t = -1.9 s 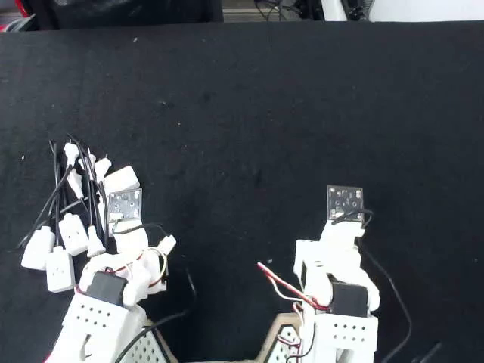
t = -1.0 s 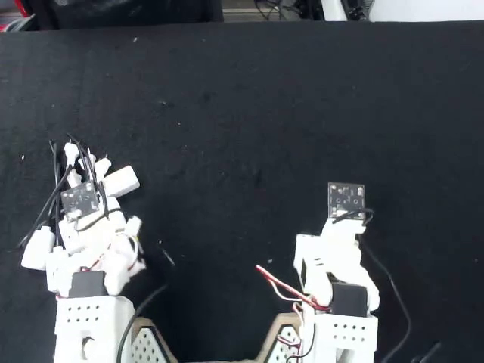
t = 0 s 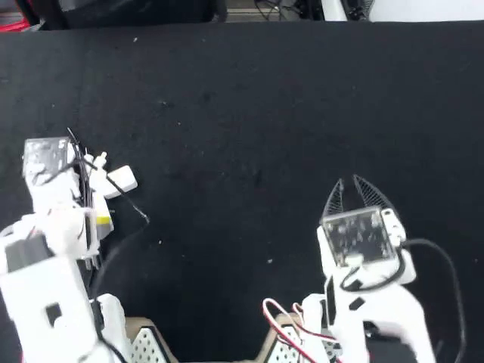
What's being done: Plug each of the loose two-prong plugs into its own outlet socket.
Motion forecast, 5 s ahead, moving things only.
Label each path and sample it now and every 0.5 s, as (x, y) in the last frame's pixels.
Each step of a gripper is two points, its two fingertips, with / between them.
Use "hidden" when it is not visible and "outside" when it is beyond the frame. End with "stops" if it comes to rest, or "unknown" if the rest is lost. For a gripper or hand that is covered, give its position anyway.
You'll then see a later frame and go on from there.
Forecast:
white socket with black cord: hidden (39, 237) (39, 237) (39, 237) (37, 232) (36, 227) (50, 210) stops
left gripper: (67, 189)/(95, 191) (34, 198)/(64, 195) (24, 215)/(53, 208) (32, 225)/(45, 219) (32, 211)/(42, 208) (32, 198)/(38, 197) (53, 186)/(59, 185) (53, 205)/(70, 204) (49, 220)/(72, 220) (48, 216)/(63, 216) (46, 213)/(55, 213)
right gripper: (341, 178)/(354, 175) (286, 178)/(295, 174) (269, 189)/(277, 185) (269, 189)/(277, 185) (269, 191)/(277, 186) (269, 192)/(277, 188) (269, 192)/(277, 188) (269, 192)/(277, 188) (272, 193)/(280, 189) (281, 196)/(288, 192) (289, 199)/(296, 195)

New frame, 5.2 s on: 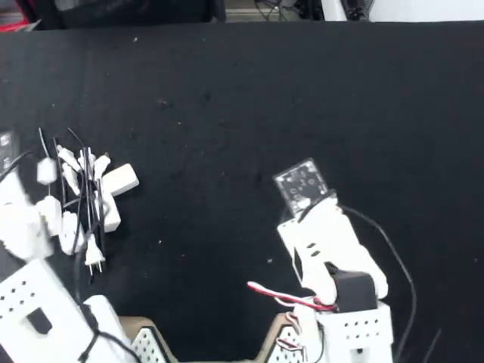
white socket with black cord: hidden hidden (194, 188) (202, 189) (213, 190) (226, 192) (243, 194) (238, 194) (234, 193) (231, 191) (231, 191)
left gripper: (45, 212)/(51, 212) (126, 187)/(132, 189) (207, 163)/(213, 166) (200, 175)/(206, 178) (202, 180)/(208, 182) (212, 180)/(218, 182) (220, 165)/(226, 167) (199, 154)/(205, 154) (189, 166)/(197, 167) (194, 178)/(209, 182) (197, 173)/(224, 176)
right gripper: (292, 200)/(299, 197) (302, 201)/(311, 199) (312, 202)/(322, 201) (312, 202)/(322, 201) (312, 202)/(322, 201) (312, 202)/(322, 201) (312, 202)/(322, 201) (312, 202)/(322, 201) (312, 202)/(322, 201) (312, 202)/(322, 201) (325, 206)/(336, 206)

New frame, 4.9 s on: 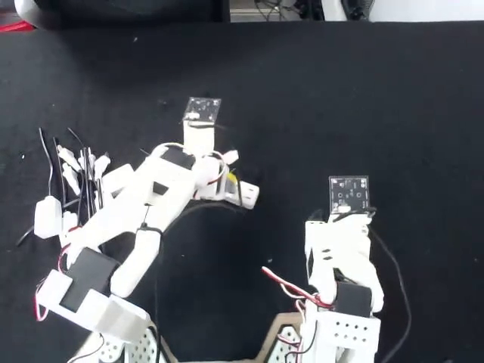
white socket with black cord: (231, 191) (231, 191) (252, 197) stops
white socket with black cord: (112, 184) (112, 184) (112, 184) (112, 184) (112, 184) (112, 184) (113, 183) (118, 187) (124, 189) stops
white two-prong plug with black cord: (74, 186) (74, 186) (74, 186) hidden hidden hidden (77, 189) (81, 189) (89, 188) stops
white two-prong plug with black cord: (88, 171) (88, 171) (88, 171) hidden (88, 171) (88, 171) hidden hidden (105, 172) stops
white two-prong plug with black cord: (100, 176) (100, 176) (100, 176) hidden (100, 176) (100, 176) (103, 171) (113, 171) (123, 172) stops
left gripper: (200, 174)/(227, 178) (185, 168)/(210, 169) (213, 189)/(239, 192) (134, 179)/(159, 182) (77, 183)/(101, 182) (71, 188)/(95, 186) (76, 177)/(98, 167) (81, 172)/(104, 160) (88, 168)/(110, 158) (86, 168)/(106, 157) (84, 168)/(100, 159)

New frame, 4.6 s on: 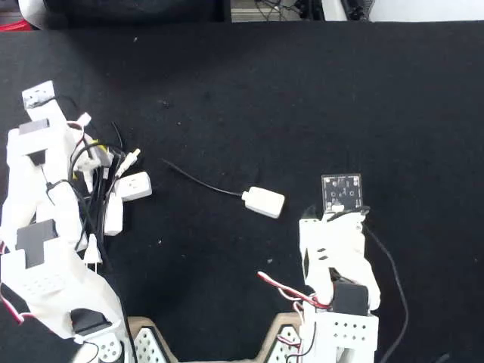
white two-prong plug with black cord: (90, 188) (89, 188) (88, 188) (85, 185) (80, 177) (95, 191) hidden (192, 268) stops
left gripper: (85, 168)/(104, 157) (83, 168)/(99, 160) (82, 168)/(93, 163) (79, 164)/(88, 161) (74, 155)/(84, 152) (91, 168)/(101, 166) (184, 218)/(193, 222) (165, 225)/(186, 235) (122, 225)/(149, 228) (101, 226)/(132, 225) (95, 228)/(127, 225)
right gripper: (318, 204)/(328, 203) (318, 204)/(328, 203) (318, 204)/(328, 203) (318, 204)/(328, 203) (318, 204)/(328, 203) (318, 204)/(328, 203) (318, 204)/(328, 203) (318, 204)/(328, 203) (243, 242)/(256, 231) (211, 261)/(222, 244) (207, 268)/(214, 247)

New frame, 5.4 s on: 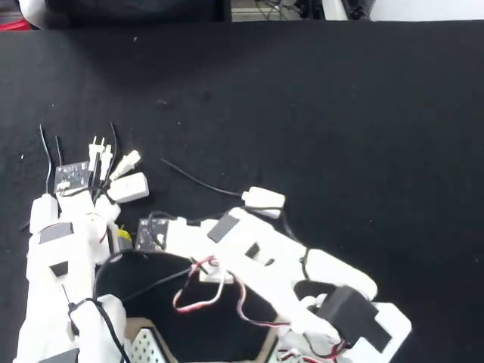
white two-prong plug with black cord: (189, 269) (200, 246) (315, 192) (311, 202) (306, 212) (300, 213) (295, 209) (295, 209) (294, 211) (294, 212) (303, 215)
right gripper: (207, 265)/(210, 253) (217, 251)/(222, 240) (325, 207)/(335, 203) (316, 218)/(326, 212) (307, 228)/(316, 222) (293, 234)/(299, 225) (283, 235)/(284, 224) (284, 234)/(279, 224) (283, 237)/(277, 227) (282, 239)/(275, 230) (283, 234)/(281, 225)

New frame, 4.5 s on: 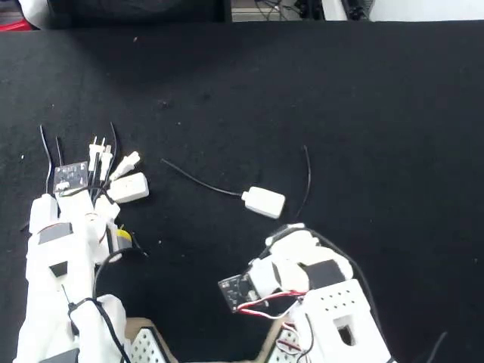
white two-prong plug with black cord: (294, 212) (303, 215) (312, 218) (319, 221) (321, 227) (321, 228) hidden hidden hidden hidden hidden
left gripper: (92, 228)/(125, 225) (92, 228)/(125, 225) (92, 228)/(125, 225) (92, 228)/(125, 225) (92, 228)/(125, 225) (89, 227)/(123, 224) (88, 220)/(127, 217) (99, 212)/(144, 209) (110, 203)/(160, 200) (115, 198)/(166, 195) (108, 198)/(159, 196)
right gripper: (282, 239)/(275, 230) (283, 234)/(281, 225) (284, 228)/(288, 219) (285, 226)/(292, 217) (289, 229)/(293, 218) (263, 230)/(268, 220) (219, 232)/(225, 223) (203, 235)/(209, 225) (187, 237)/(194, 228) (184, 232)/(192, 223) (203, 213)/(212, 204)

